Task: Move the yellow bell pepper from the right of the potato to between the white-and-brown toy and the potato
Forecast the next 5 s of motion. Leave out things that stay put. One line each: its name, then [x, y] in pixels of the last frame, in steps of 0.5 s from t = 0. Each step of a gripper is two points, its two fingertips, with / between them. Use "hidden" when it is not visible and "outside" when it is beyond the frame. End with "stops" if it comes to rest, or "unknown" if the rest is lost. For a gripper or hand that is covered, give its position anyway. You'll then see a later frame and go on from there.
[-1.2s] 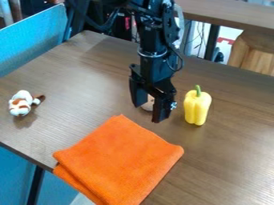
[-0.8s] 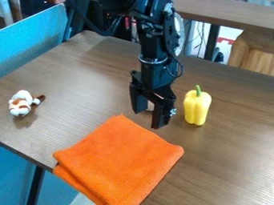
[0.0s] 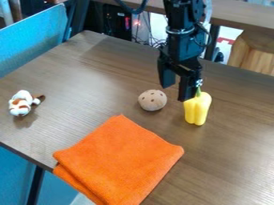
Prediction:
yellow bell pepper: [197, 107] [197, 107] [198, 108] [198, 109] [199, 110] [190, 103] [160, 95] [104, 83] [78, 81] [78, 87] [78, 86]
robot gripper: [168, 86]/[185, 99] [178, 86]/[194, 97] [184, 89]/[196, 98] [190, 93]/[199, 98] [196, 96]/[202, 99] [185, 90]/[191, 92] [154, 82]/[159, 84] [97, 72]/[102, 73] [72, 69]/[76, 70] [72, 74]/[76, 75] [81, 67]/[92, 71]

